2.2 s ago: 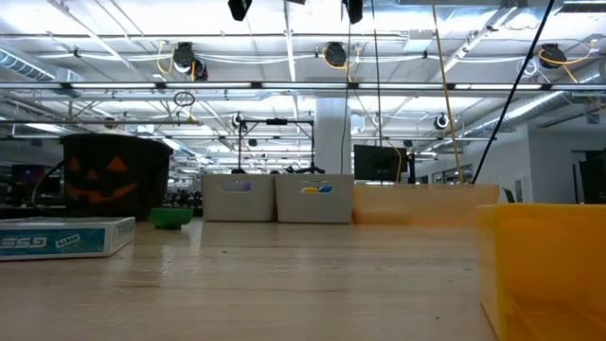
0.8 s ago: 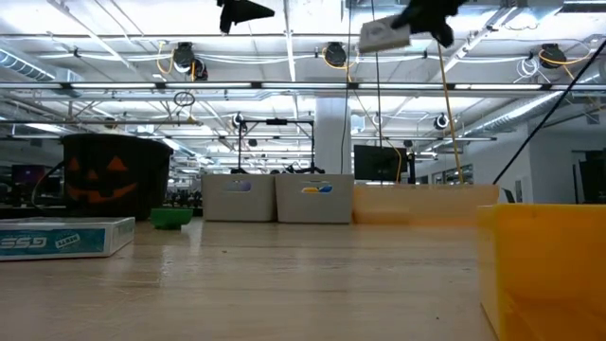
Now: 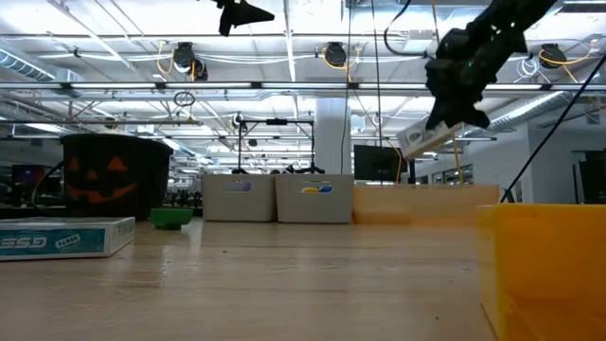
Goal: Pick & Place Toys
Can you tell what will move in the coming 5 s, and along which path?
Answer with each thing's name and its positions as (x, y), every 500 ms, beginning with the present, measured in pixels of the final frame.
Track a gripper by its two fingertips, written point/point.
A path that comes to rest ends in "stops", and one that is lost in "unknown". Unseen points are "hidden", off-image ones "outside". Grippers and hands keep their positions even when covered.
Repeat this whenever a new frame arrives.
small white box: (429, 135) (425, 169) hidden hidden hidden hidden hidden hidden hidden hidden hidden
robot's left gripper: (275, 18)/outside (275, 18)/outside (274, 22)/outside (274, 22)/outside (274, 23)/(280, 1) (273, 24)/(279, 2) (275, 22)/outside (275, 21)/outside (275, 22)/outside (280, 32)/(285, 9) (289, 36)/(294, 12)
robot's right gripper: (426, 130)/(429, 133) (426, 164)/(429, 166) (423, 174)/(427, 176) (421, 189)/(425, 191) (421, 191)/(425, 194) (422, 192)/(431, 198) (424, 177)/(436, 185) (418, 169)/(430, 177) (390, 155)/(396, 161) (420, 172)/(425, 176) (425, 177)/(430, 178)

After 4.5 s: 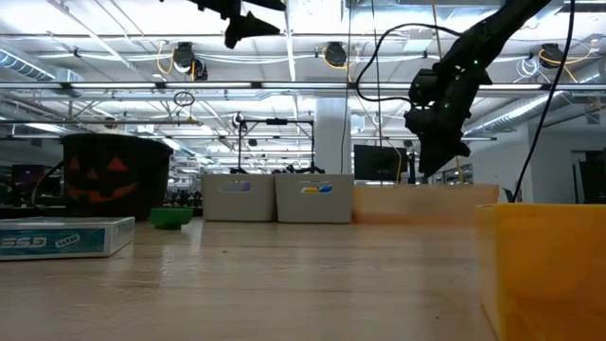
robot's left gripper: (280, 32)/(285, 9) (289, 36)/(294, 12) (288, 36)/(294, 12) (288, 37)/(293, 14) (288, 38)/(293, 14) (279, 30)/(284, 5) (224, 48)/(229, 18) (186, 64)/(183, 43) (159, 141)/(137, 132) (185, 169)/(154, 166) (188, 204)/(154, 205)
robot's right gripper: (420, 172)/(425, 176) (425, 177)/(430, 178) (424, 178)/(425, 179) (422, 188)/(424, 189) (415, 186)/(417, 186) (385, 107)/(386, 109) (370, 41)/(370, 49) (342, 40)/(343, 70) (299, 36)/(305, 91) (300, 66)/(315, 111) (300, 67)/(315, 112)

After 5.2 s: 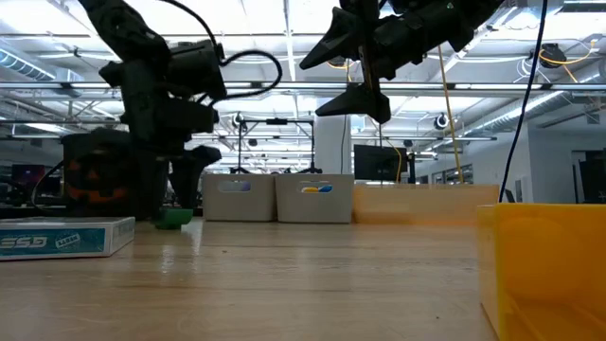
green toy: (171, 218) (193, 187) (240, 120) (275, 45) (295, 4) (306, 6) (312, 7) stops
robot's left gripper: (191, 215)/(158, 217) (187, 220)/(168, 219) (234, 149)/(225, 135) (289, 36)/(281, 12) (300, 17)/outside (313, 16)/outside (316, 16)/outside (315, 16)/outside (316, 17)/outside (316, 22)/outside (318, 23)/outside
robot's right gripper: (301, 68)/(315, 112) (304, 75)/(317, 116) (324, 26)/(323, 66) (324, 12)/(327, 31) outside/(317, 18) outside/(316, 16) outside/(315, 14) outside/(314, 5) stops

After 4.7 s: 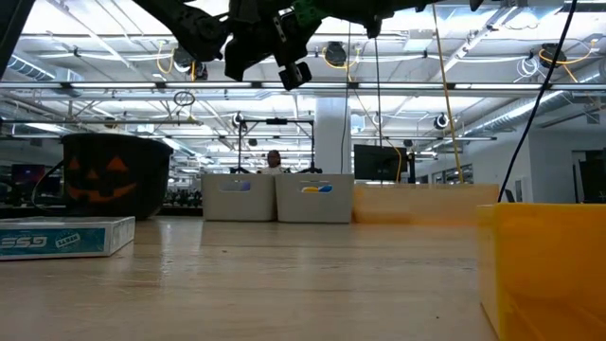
green toy: (310, 9) (310, 11) (311, 12) (314, 14) (318, 20) (321, 34) (322, 36) (321, 28) (320, 23) stops
robot's left gripper: (316, 22)/outside (322, 29)/outside (320, 28)/outside outside (312, 22)/(311, 10) (316, 26)/(316, 6) (321, 26)/(322, 12) (322, 30)/(324, 23) stops
robot's right gripper: outside/(315, 4) outside/(314, 2) (314, 5)/(315, 11) (317, 7)/(317, 15) (321, 14)/(321, 22) (323, 34)/(324, 41) (323, 27)/(324, 34) (324, 22)/(324, 29) (324, 22)/(324, 28) (324, 17)/(324, 23) (324, 15)/(324, 25)

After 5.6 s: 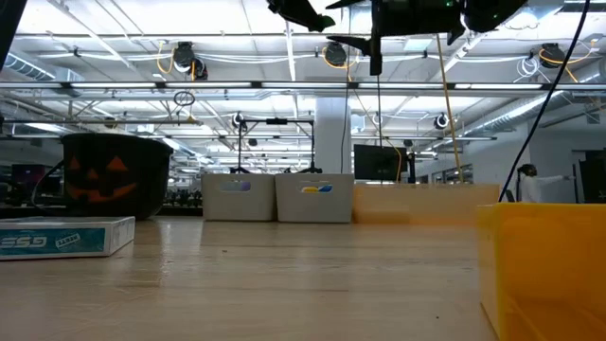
green toy: (319, 22) (321, 54) (322, 86) (325, 132) (329, 159) (326, 179) (321, 185) hidden hidden hidden hidden
robot's left gripper: (322, 29)/(322, 27) (314, 41)/(315, 37) (322, 92)/(324, 88) (326, 139)/(330, 134) (326, 163)/(332, 160) (326, 178)/(334, 176) (324, 187)/(332, 185) (324, 190)/(334, 188) (321, 164)/(335, 158) (315, 64)/(323, 48) outside
robot's right gripper: (326, 10)/(327, 36) (334, 39)/(337, 65) (342, 52)/(346, 77) (372, 68)/(381, 88) (380, 75)/(390, 94) (384, 87)/(394, 106) (386, 86)/(394, 106) (386, 84)/(394, 104) (385, 81)/(393, 102) (380, 62)/(386, 84) outside/(374, 18)

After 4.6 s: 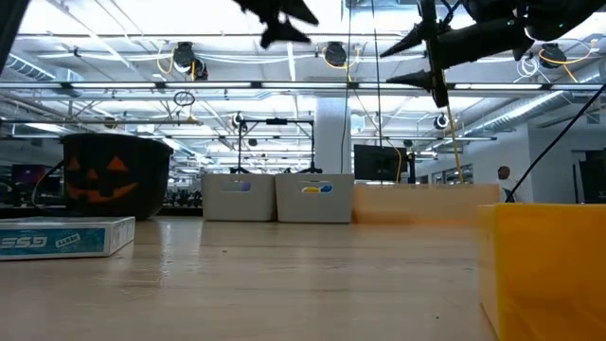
robot's left gripper: (311, 43)/(318, 26) outside outside outside outside outside outside outside stops
robot's right gripper: (379, 56)/(384, 78) outside/(370, 13) outside/(430, 3) outside outside outside outside outside outside outside outside

